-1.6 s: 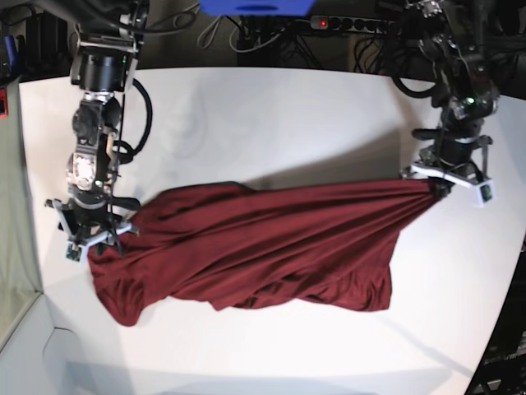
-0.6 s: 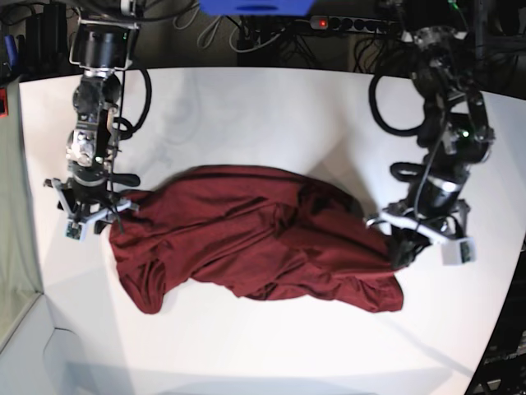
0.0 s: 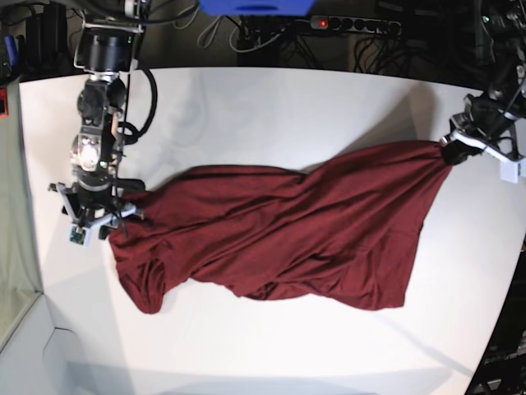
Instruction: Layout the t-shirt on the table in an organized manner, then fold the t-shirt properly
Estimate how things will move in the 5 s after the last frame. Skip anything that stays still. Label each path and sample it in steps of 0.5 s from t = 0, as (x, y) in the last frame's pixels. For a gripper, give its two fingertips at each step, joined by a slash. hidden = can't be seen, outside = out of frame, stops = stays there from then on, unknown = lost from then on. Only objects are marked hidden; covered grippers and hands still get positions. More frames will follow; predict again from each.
dark red t-shirt: (288, 230) (293, 227) (299, 224) (300, 224) (300, 224) (300, 224) (300, 224) (300, 224) (308, 231) (308, 248) (316, 255)
robot's left gripper: (448, 164)/(447, 164) (433, 130)/(432, 130) (446, 117)/(421, 132) (472, 188)/(454, 212) (453, 223)/(421, 240) (448, 209)/(414, 219) (434, 220)/(398, 225) (427, 231)/(425, 232) (469, 285)/(467, 286) (493, 374)/(491, 375) outside
robot's right gripper: (103, 239)/(86, 233) (102, 241)/(85, 235) (103, 240)/(86, 234) (102, 242)/(85, 236) (102, 242)/(85, 236) (100, 243)/(83, 237) (99, 247)/(82, 241) (113, 267)/(95, 262) (158, 281)/(140, 282) (126, 300)/(108, 301) (133, 278)/(115, 279)

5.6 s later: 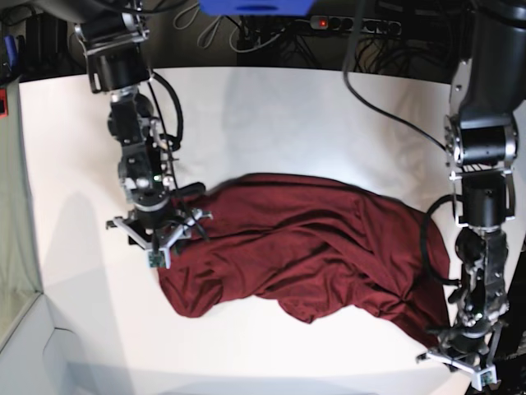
dark red t-shirt: (308, 250) (306, 249) (304, 249) (304, 249) (311, 253) (332, 267) (305, 306) (269, 346) (304, 350) (292, 342) (296, 280)
robot's left gripper: (452, 371)/(451, 371) (456, 354)/(454, 355) (455, 347)/(453, 348) (466, 341)/(464, 342) (466, 342)/(464, 342) (486, 389)/(484, 390) outside outside outside outside outside
robot's right gripper: (176, 257)/(156, 258) (190, 233)/(170, 235) (207, 228)/(187, 231) (209, 239)/(190, 243) (190, 242)/(188, 242) (153, 322)/(151, 322) (112, 387)/(110, 387) outside outside outside (52, 393)/(50, 393)

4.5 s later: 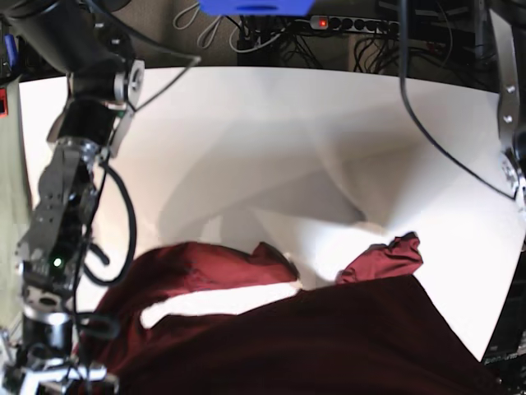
dark red t-shirt: (292, 342) (296, 280) (300, 218) (285, 205) (288, 204) (288, 204) (288, 204) (289, 206) (292, 210) (304, 239) (308, 263)
robot's left gripper: outside outside outside (481, 173)/(480, 174) (498, 179)/(478, 194) (457, 273)/(431, 292) (369, 278)/(341, 292) (334, 285)/(306, 297) (346, 330)/(345, 331) outside outside
robot's right gripper: outside (52, 393)/(50, 393) (74, 317)/(72, 316) (90, 271)/(88, 271) (90, 272)/(88, 271) (91, 271)/(89, 271) (91, 271)/(89, 271) (92, 266)/(90, 265) (97, 241)/(95, 240) (118, 221)/(116, 220) (125, 243)/(123, 242)

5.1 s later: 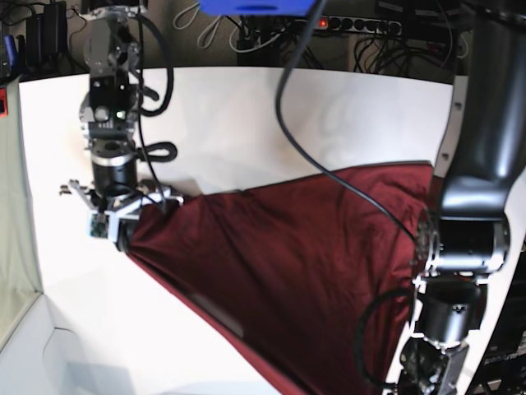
dark red t-shirt: (308, 267) (308, 263) (304, 266) (303, 266) (302, 266) (301, 267) (296, 270) (297, 270) (302, 269) (308, 268) (310, 267)
robot's left gripper: outside outside outside (408, 299)/(392, 306) (426, 223)/(410, 229) (433, 216)/(419, 223) (445, 260)/(431, 268) (437, 267)/(422, 275) (438, 268)/(423, 275) (428, 223)/(411, 226) (420, 177)/(403, 181)
robot's right gripper: (124, 250)/(122, 250) (122, 340)/(120, 340) (142, 342)/(130, 341) (147, 296)/(124, 295) (158, 232)/(137, 232) (174, 230)/(153, 231) (180, 240)/(160, 242) (174, 239)/(167, 240) (152, 268)/(150, 268) (136, 310)/(134, 310) (143, 307)/(141, 308)

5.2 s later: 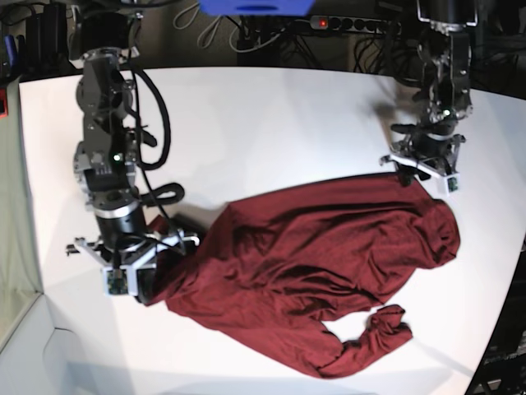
dark red t-shirt: (311, 267) (311, 269) (312, 304) (304, 309) (300, 313) (300, 302) (293, 292) (292, 290) (292, 290) (292, 290) (289, 299)
robot's left gripper: (417, 183)/(401, 187) (406, 207)/(405, 207) (457, 387)/(456, 388) outside outside outside outside (408, 331)/(392, 334) (373, 251)/(357, 250) (368, 262)/(352, 263) (361, 263)/(360, 263)
robot's right gripper: (144, 300)/(142, 300) (144, 294)/(142, 294) (140, 303)/(138, 303) (109, 301)/(107, 301) (110, 300)/(108, 300) (110, 298)/(108, 298) (114, 288)/(112, 288) (114, 292)/(112, 292) (116, 284)/(114, 284) stops

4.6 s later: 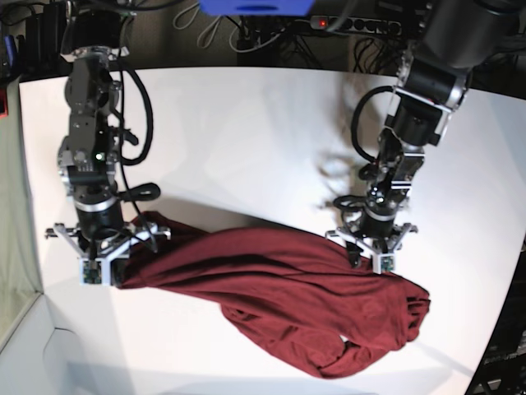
dark red t-shirt: (292, 290) (288, 301) (285, 312) (288, 333) (284, 329) (306, 314) (297, 311) (293, 309) (294, 309) (299, 309) (302, 302)
robot's left gripper: (368, 262)/(352, 263) (358, 265)/(358, 265) (429, 386)/(428, 387) outside outside outside (461, 356)/(460, 357) (447, 316)/(446, 316) (443, 303)/(442, 303) (461, 308)/(460, 309) (521, 323)/(520, 324)
robot's right gripper: (117, 284)/(114, 283) (116, 283)/(114, 283) (112, 305)/(110, 304) (102, 359)/(100, 358) (118, 359)/(116, 359) (138, 326)/(109, 323) (208, 260)/(180, 259) (225, 273)/(197, 273) (233, 254)/(220, 256) (200, 214)/(197, 214) (76, 227)/(73, 226)

